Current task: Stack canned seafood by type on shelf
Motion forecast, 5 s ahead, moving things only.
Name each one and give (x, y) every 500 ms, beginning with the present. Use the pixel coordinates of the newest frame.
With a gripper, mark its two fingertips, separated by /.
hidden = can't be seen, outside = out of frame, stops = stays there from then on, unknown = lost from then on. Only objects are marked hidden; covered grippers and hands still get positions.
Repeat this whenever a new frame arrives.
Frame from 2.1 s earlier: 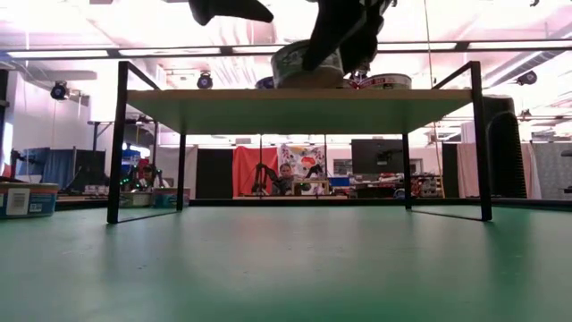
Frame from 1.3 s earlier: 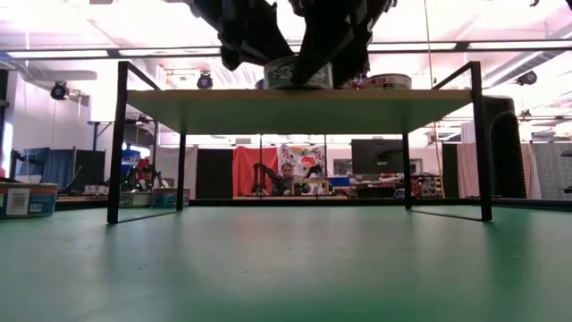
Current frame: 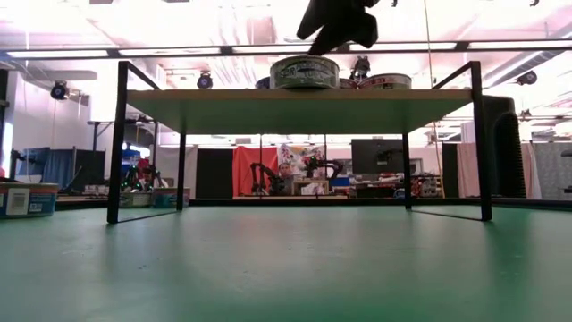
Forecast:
green tuna can: (305, 74) (326, 76) (413, 84) stops
right gripper: (312, 55)/(300, 38) (343, 62)/(340, 57) (426, 72)/(423, 72) (405, 32)/(400, 32) (391, 8)/(387, 8) outside outside outside outside outside outside

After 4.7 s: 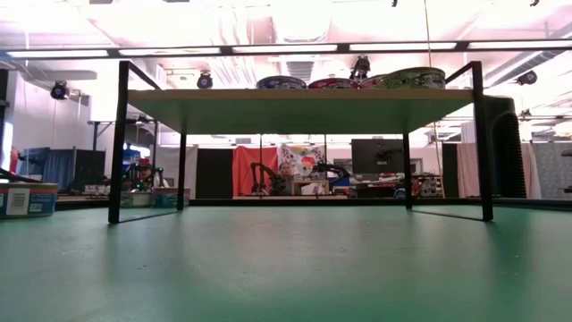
green tuna can: (134, 199) (134, 199) (134, 199) (134, 199) (134, 199) (131, 199) (105, 200) (88, 202) (98, 202) (101, 202) (85, 203)
left gripper: outside outside outside outside (141, 189)/(146, 189) (138, 191)/(143, 191) (98, 191)/(104, 191) (97, 183)/(102, 183) (101, 188)/(106, 188) (100, 191)/(106, 191) (90, 191)/(96, 191)

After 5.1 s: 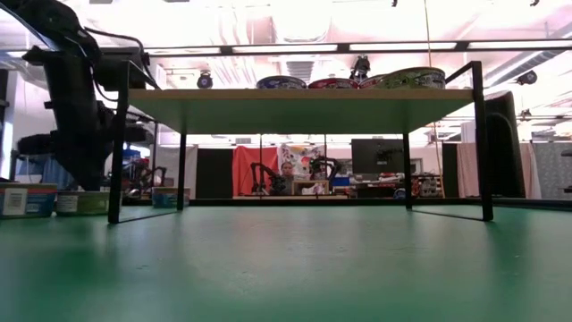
green tuna can: (414, 82) (414, 82) (414, 82) (425, 82) (427, 81) (427, 81) (427, 81) (424, 81) (413, 81) stops
green tuna can: (84, 203) (74, 205) (52, 207) (9, 205) (5, 218) (42, 234) (139, 231) (158, 230) stops
left gripper: (90, 191)/(97, 191) (83, 191)/(90, 191) (61, 191)/(69, 191) outside outside (37, 185)/(45, 183) (178, 156)/(183, 153) (199, 129)/(204, 125) (180, 79)/(186, 75) outside (5, 263)/(13, 257)

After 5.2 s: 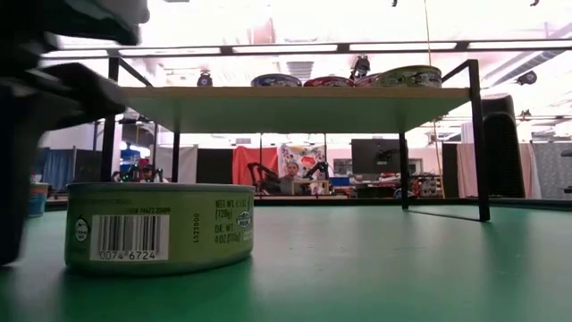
green tuna can: (160, 229) (255, 225) (293, 224) (293, 224) (293, 224) (275, 227) (272, 228) (266, 226) (246, 221) (250, 234) (247, 234)
left gripper: (5, 263)/(13, 257) (105, 207)/(114, 202) (92, 196)/(108, 188) (80, 214)/(103, 199) (128, 283)/(150, 260) (162, 274)/(180, 259) (160, 259)/(174, 247) (161, 246)/(174, 232) (136, 197)/(148, 184) (98, 182)/(111, 174) (112, 214)/(126, 202)
right gripper: outside (559, 36)/(568, 4) (482, 71)/(478, 26) (413, 128)/(387, 95) (388, 197)/(351, 171) (376, 175)/(331, 131) (404, 90)/(382, 29) (427, 166)/(381, 153) (413, 190)/(374, 164) (443, 150)/(454, 98) (319, 203)/(331, 161)

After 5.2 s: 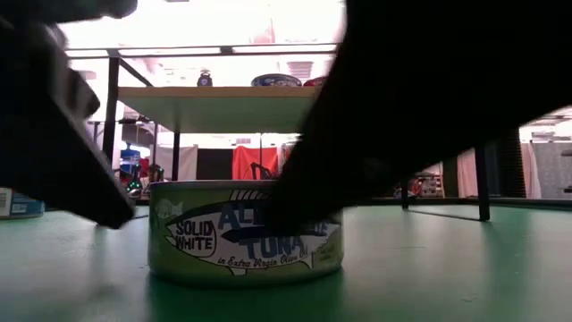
green tuna can: (246, 233) (250, 230) (241, 228) (250, 230) (268, 234) (282, 237) (291, 239) (289, 204) (286, 169) (283, 134) hidden
left gripper: (118, 226)/(132, 214) (143, 249)/(157, 237) (122, 250)/(137, 237) (142, 252)/(155, 240) (175, 259)/(185, 248) (182, 262)/(192, 249) (190, 264)/(199, 250) (191, 225)/(200, 215) (192, 186)/(201, 179) (193, 147)/(202, 143) outside
right gripper: (269, 224)/(282, 186) (243, 225)/(266, 197) (229, 251)/(259, 220) (233, 276)/(270, 237) (241, 286)/(282, 241) (256, 294)/(295, 246) (271, 295)/(307, 248) (268, 251)/(307, 213) (264, 206)/(308, 178) (261, 162)/(308, 143) outside

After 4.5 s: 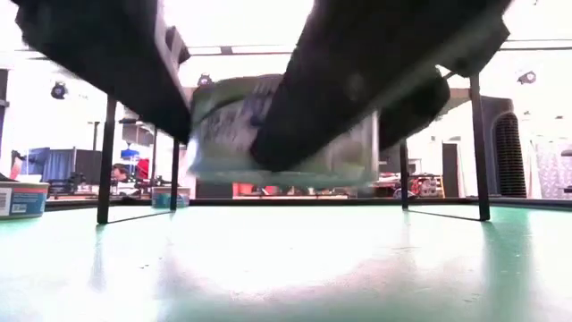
green tuna can: (283, 134) hidden (419, 1) (418, 36) (422, 35) (418, 41) (413, 50) (409, 55) (408, 58) (408, 49) (405, 61)
left gripper: (193, 147)/(202, 143) outside outside outside outside outside (420, 15)/(417, 20) (419, 17)/(416, 22) (418, 31)/(415, 34) (417, 21)/(415, 26) (417, 32)/(414, 36)
right gripper: (261, 162)/(308, 143) outside outside (414, 44)/(438, 46) (424, 33)/(445, 38) (425, 40)/(443, 45) (423, 51)/(439, 56) (422, 58)/(435, 61) (423, 63)/(433, 63) (425, 51)/(433, 52) (423, 64)/(430, 65)

